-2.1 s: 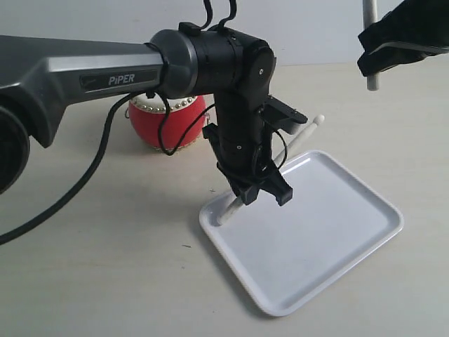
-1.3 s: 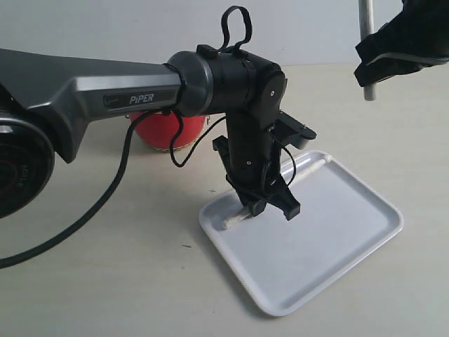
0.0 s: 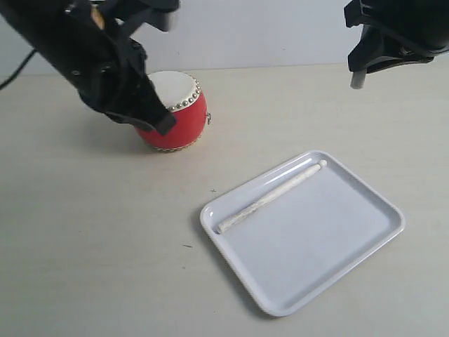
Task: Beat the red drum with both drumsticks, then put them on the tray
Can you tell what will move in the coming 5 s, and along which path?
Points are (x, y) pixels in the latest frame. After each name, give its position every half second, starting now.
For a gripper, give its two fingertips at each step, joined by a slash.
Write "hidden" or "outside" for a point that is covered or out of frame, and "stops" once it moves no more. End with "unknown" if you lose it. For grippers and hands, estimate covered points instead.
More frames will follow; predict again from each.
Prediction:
white wooden drumstick: (368, 18) (365, 41) (354, 93) (342, 145) (332, 180) (322, 209) (313, 233) (306, 229) (293, 220) (285, 212) (280, 206)
robot's left gripper: (155, 126)/(156, 126) (123, 41)/(124, 42) (127, 15)/(128, 15) (115, 9)/(116, 10) (98, 4)/(99, 4) (93, 2)/(94, 3) (93, 4)/(94, 4) (93, 4)/(94, 4) (93, 4)/(94, 4) (92, 15)/(93, 16) (93, 37)/(94, 37)
robot's right gripper: (348, 67)/(360, 68) (342, 92)/(354, 95) (350, 170)/(360, 179) (302, 195)/(313, 204) (267, 221)/(276, 231) (260, 246)/(269, 256) (263, 258)/(273, 268) (262, 258)/(272, 268) (257, 247)/(276, 268) (249, 174)/(272, 197) (280, 39)/(313, 42)

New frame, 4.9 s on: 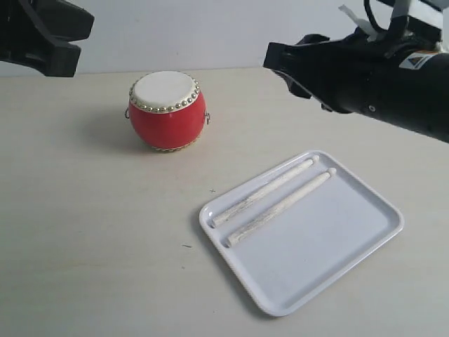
robot's left gripper: (92, 22)/(93, 22) (91, 23)/(92, 24) (125, 29)/(126, 29) (130, 34)/(131, 35) (111, 14)/(112, 14) outside outside outside outside outside outside
robot's right gripper: (268, 62)/(299, 71) outside (294, 30)/(321, 18) (308, 24)/(308, 23) stops

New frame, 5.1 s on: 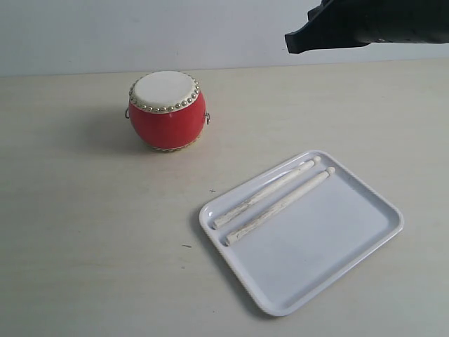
robot's right gripper: (308, 21)/(309, 21) (308, 21)/(309, 21) (308, 21)/(309, 21) (308, 21)/(309, 21) (308, 21)/(309, 21) outside outside outside outside outside outside

